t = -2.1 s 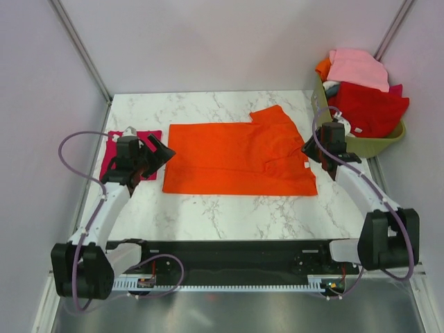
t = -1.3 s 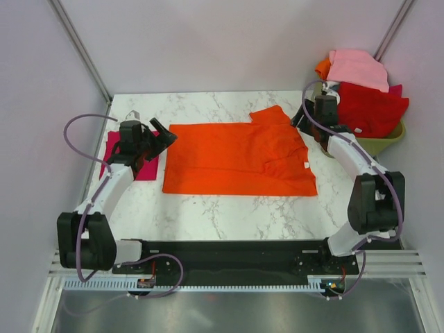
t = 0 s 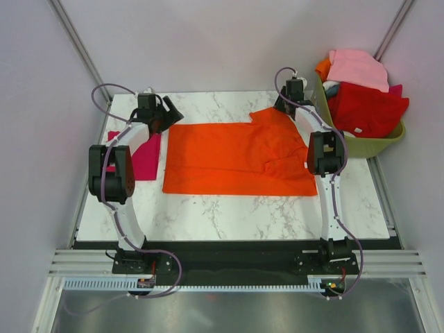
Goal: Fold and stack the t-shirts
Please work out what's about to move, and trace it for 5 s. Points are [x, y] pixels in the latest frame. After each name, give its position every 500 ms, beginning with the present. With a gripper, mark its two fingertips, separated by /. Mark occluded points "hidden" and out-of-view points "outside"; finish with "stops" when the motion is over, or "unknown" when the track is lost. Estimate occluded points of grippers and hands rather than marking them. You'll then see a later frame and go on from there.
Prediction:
orange t-shirt: [241, 157] [241, 157] [241, 157] [241, 157] [241, 156] [241, 156] [241, 156] [240, 158] [240, 161] [240, 164] [239, 167]
robot's left gripper: [169, 126]/[182, 117] [171, 123]/[181, 116] [170, 130]/[179, 124] [168, 126]/[175, 121] [173, 124]/[173, 124] [172, 126]/[172, 126] [168, 124]/[168, 124] [167, 129]/[167, 129] [166, 126]/[166, 126] [168, 130]/[168, 130] [168, 133]/[168, 133]
robot's right gripper: [276, 106]/[282, 108] [280, 108]/[280, 108] [280, 109]/[280, 109] [280, 109]/[280, 109] [280, 110]/[280, 110] [287, 100]/[287, 100] [287, 107]/[287, 107] [291, 111]/[291, 111] [293, 120]/[293, 120] [293, 132]/[293, 132] [295, 139]/[295, 139]

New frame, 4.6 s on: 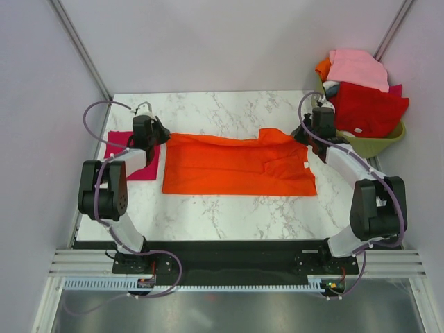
robot's left gripper: [168, 131]/[168, 131] [168, 133]/[168, 133] [167, 138]/[167, 138] [161, 151]/[166, 149] [154, 149]/[168, 136] [162, 156]/[175, 144] [177, 155]/[192, 146] [184, 153]/[198, 146] [183, 144]/[183, 144] [182, 151]/[182, 151] [180, 158]/[180, 158]
robot's right gripper: [293, 133]/[293, 133] [294, 141]/[294, 141] [296, 148]/[296, 148] [295, 162]/[304, 168] [279, 149]/[288, 153] [279, 168]/[280, 168] [283, 174]/[283, 174] [287, 178]/[287, 178] [292, 181]/[292, 181] [291, 192]/[291, 192] [289, 178]/[289, 178]

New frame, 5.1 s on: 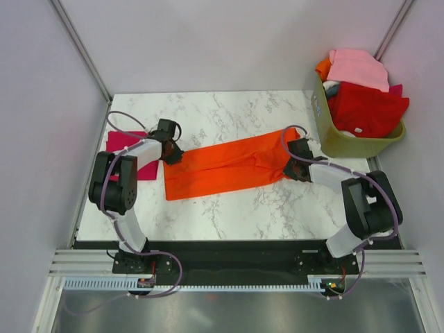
orange t-shirt: [233, 165] [230, 166] [239, 169] [241, 171] [241, 171] [241, 171] [241, 171] [237, 167] stops
robot's left gripper: [180, 161]/[180, 161] [191, 186]/[191, 186] [204, 206]/[204, 206] [212, 213]/[212, 213] [206, 166]/[206, 166] [208, 150]/[208, 150] [207, 151]/[207, 151] [202, 151]/[202, 151] [195, 156]/[195, 156] [199, 173]/[202, 172] [198, 200]/[206, 198]
robot's right gripper: [288, 174]/[288, 174] [283, 148]/[283, 148] [280, 131]/[280, 131] [273, 128]/[275, 129] [276, 127]/[276, 127] [273, 129]/[273, 129] [257, 135]/[257, 135] [250, 132]/[250, 132] [243, 131]/[245, 132] [247, 141]/[253, 142] [260, 196]/[270, 196]

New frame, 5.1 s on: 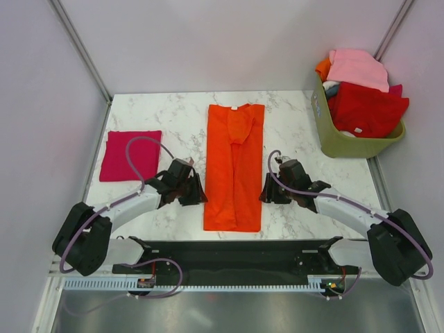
orange t-shirt: [234, 168] [234, 168] [234, 168] [234, 168] [234, 168] [234, 168] [235, 165] [235, 155] [235, 147] [235, 143] [236, 141]
robot's left gripper: [199, 202]/[207, 200] [202, 215]/[208, 214] [207, 218]/[208, 218] [206, 220]/[206, 220] [203, 222]/[209, 220] [206, 228]/[208, 227] [208, 226]/[208, 226] [212, 190]/[212, 190] [213, 151]/[213, 151] [210, 142]/[210, 142] [210, 141]/[211, 139]
robot's right gripper: [259, 199]/[269, 199] [257, 220]/[265, 221] [258, 227]/[259, 227] [262, 227]/[262, 227] [259, 227]/[265, 227] [257, 227]/[262, 228] [262, 228]/[262, 228] [258, 191]/[258, 191] [261, 156]/[261, 156] [261, 146]/[261, 146] [260, 139]/[261, 140]

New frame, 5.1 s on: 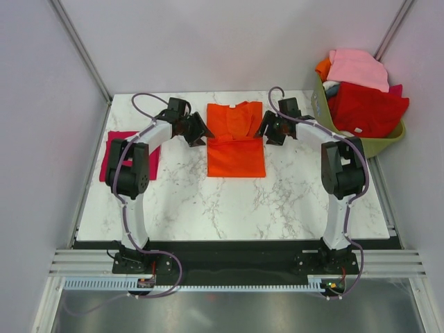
orange t-shirt: [236, 141] [236, 141] [236, 141] [236, 141] [235, 143] [234, 146] [234, 148] [234, 148] [234, 148] [234, 150] [234, 153]
robot's left gripper: [206, 143]/[214, 137] [199, 154]/[208, 147] [202, 171]/[210, 166] [207, 174]/[212, 171] [210, 172]/[210, 172] [206, 183]/[206, 183] [199, 183]/[205, 180] [200, 188]/[207, 185] [204, 187]/[209, 185] [208, 185]/[208, 185] [204, 185]/[204, 185]
robot's right gripper: [256, 136]/[267, 142] [263, 147]/[272, 151] [261, 166]/[269, 169] [262, 170]/[266, 171] [263, 173]/[263, 173] [262, 179]/[262, 179] [261, 181]/[267, 183] [258, 183]/[263, 184] [259, 183]/[262, 184] stops

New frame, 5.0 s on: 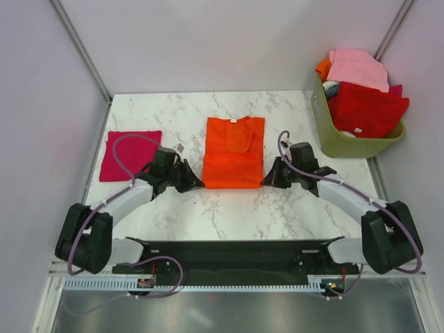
orange t-shirt: [234, 153] [237, 162] [238, 158] [238, 158] [239, 153] [237, 146] [236, 142] stops
robot's left gripper: [204, 185]/[204, 185] [203, 186]/[203, 186] [206, 173]/[206, 173] [208, 171]/[208, 171] [211, 148]/[211, 148] [206, 125]/[210, 121] [200, 135]/[211, 127] [201, 139]/[211, 132] [198, 138]/[207, 132] [166, 140]/[178, 136] [152, 149]/[162, 148]
robot's right gripper: [262, 183]/[262, 183] [267, 184]/[267, 184] [269, 173]/[269, 173] [270, 171]/[270, 171] [271, 147]/[271, 147] [256, 119]/[268, 124] [258, 127]/[268, 132] [256, 128]/[264, 132] [259, 130]/[260, 131] stops

